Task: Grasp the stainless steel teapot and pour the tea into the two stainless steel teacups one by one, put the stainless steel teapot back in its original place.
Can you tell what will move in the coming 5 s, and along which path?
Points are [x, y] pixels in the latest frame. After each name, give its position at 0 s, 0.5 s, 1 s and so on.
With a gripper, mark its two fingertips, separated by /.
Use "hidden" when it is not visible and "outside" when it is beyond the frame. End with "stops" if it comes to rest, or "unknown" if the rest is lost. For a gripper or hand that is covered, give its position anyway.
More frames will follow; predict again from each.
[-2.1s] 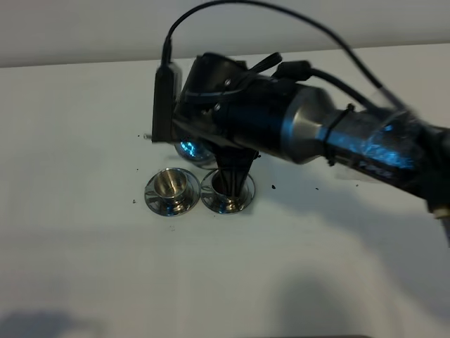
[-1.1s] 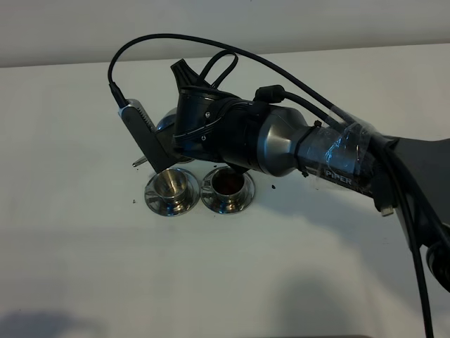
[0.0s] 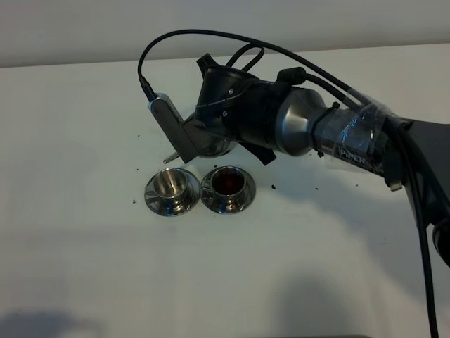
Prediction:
stainless steel teapot: [210, 129] [212, 136] [211, 132] [211, 132] [208, 127] [206, 122] [204, 119] [200, 118] [196, 115] [195, 114] [200, 118]
black robot gripper: [238, 116]/[231, 109] [239, 121]/[232, 114] [238, 113]/[230, 106] [237, 111]/[229, 104] [234, 104]/[226, 98] [231, 98]/[223, 91] [228, 94]/[220, 88] [224, 92]/[217, 86] [218, 88]/[211, 82] [217, 86]/[209, 80] [223, 93]/[215, 87]

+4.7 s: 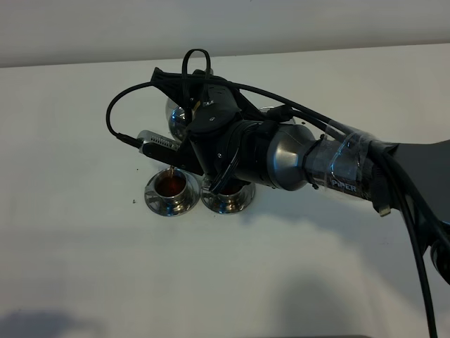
stainless steel teapot: [195, 113] [205, 121] [226, 120] [253, 125] [280, 155] [285, 191] [274, 163] [276, 120] [275, 99] [272, 108] [270, 111]
black robot gripper: [217, 86]/[209, 80] [229, 98]/[221, 92] [255, 109]/[249, 101] [284, 129]/[284, 121] [309, 172]/[315, 164] [314, 212]/[321, 203] [300, 185]/[308, 177] [294, 147]/[304, 141] [289, 129]/[300, 125] [285, 138]/[295, 135] [281, 141]/[293, 137]

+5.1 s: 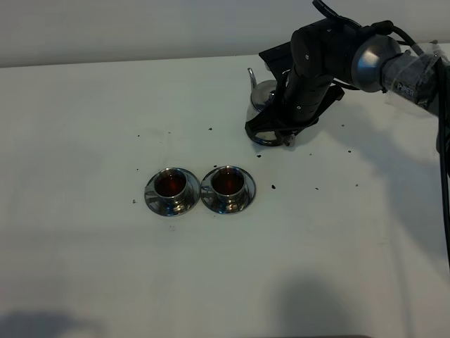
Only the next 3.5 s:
black robot gripper: [281, 141]/[292, 137] [275, 141]/[290, 137] [274, 149]/[290, 139] [315, 187]/[338, 194] outside outside outside outside

